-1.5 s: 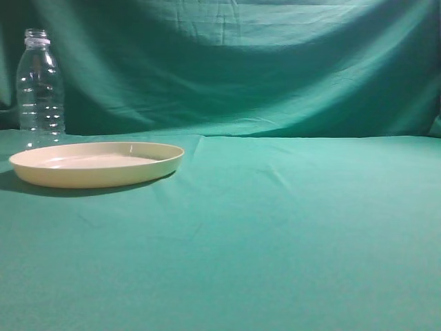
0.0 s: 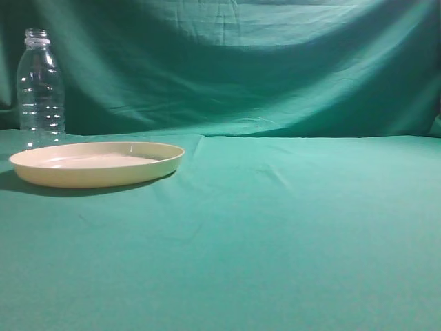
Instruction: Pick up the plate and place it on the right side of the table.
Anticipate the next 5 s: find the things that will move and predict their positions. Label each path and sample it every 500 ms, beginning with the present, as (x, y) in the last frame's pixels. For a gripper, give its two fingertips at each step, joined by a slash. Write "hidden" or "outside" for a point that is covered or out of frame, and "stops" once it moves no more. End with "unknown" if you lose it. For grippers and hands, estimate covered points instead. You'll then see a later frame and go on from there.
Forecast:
cream round plate: (97, 164) (97, 164) (97, 164) (97, 164) (101, 163) (163, 133) (276, 116) (382, 149) (411, 163) (411, 168) (411, 168)
black robot gripper: outside outside (275, 59)/(286, 63) (179, 123)/(204, 124) (170, 159)/(198, 160) (228, 114)/(236, 112) (280, 69)/(289, 67) outside outside outside outside

